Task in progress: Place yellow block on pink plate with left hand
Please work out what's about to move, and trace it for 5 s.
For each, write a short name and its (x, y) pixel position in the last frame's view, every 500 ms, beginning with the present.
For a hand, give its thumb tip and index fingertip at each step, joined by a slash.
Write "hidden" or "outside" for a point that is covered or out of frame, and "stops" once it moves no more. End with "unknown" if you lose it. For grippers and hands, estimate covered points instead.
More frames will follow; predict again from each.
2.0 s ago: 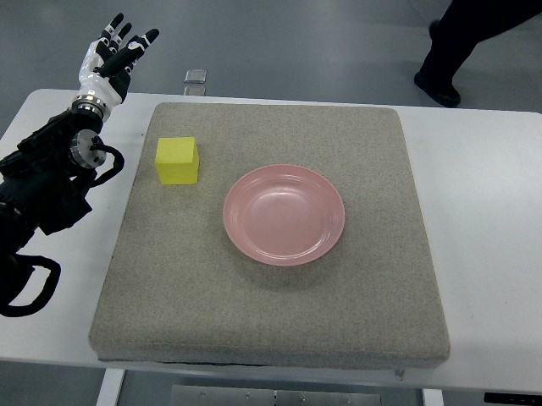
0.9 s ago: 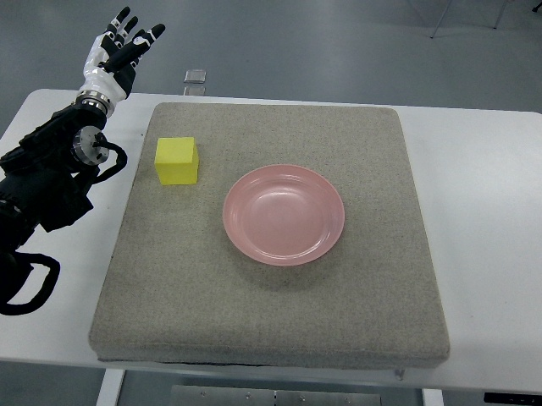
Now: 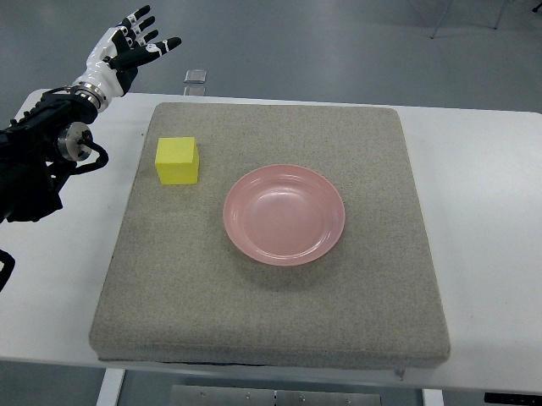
black and white robot hand: (180, 41)/(148, 8) (194, 75)/(181, 22) (189, 124)/(204, 67) (174, 152)/(213, 100) (159, 161)/(200, 111) (163, 175)/(203, 126) (166, 181)/(204, 133) (169, 185)/(205, 140) (173, 183)/(202, 153) (174, 177)/(192, 158) (179, 164)/(194, 146)

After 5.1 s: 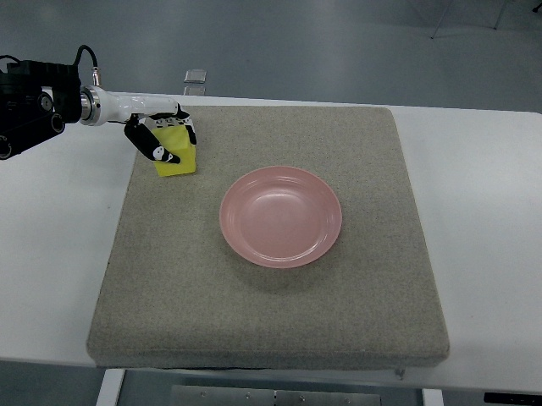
yellow block: (174, 151) (202, 136) (269, 158) (284, 196) (282, 203) stops
black and white robot hand: (180, 162)/(195, 143) (208, 147)/(224, 128) (271, 172)/(292, 155) (284, 211)/(307, 199) (282, 218)/(305, 206) (273, 227)/(333, 191) (260, 202)/(316, 162) (225, 159)/(264, 111) (191, 116)/(198, 58) (184, 87)/(167, 34) (176, 59)/(149, 23)

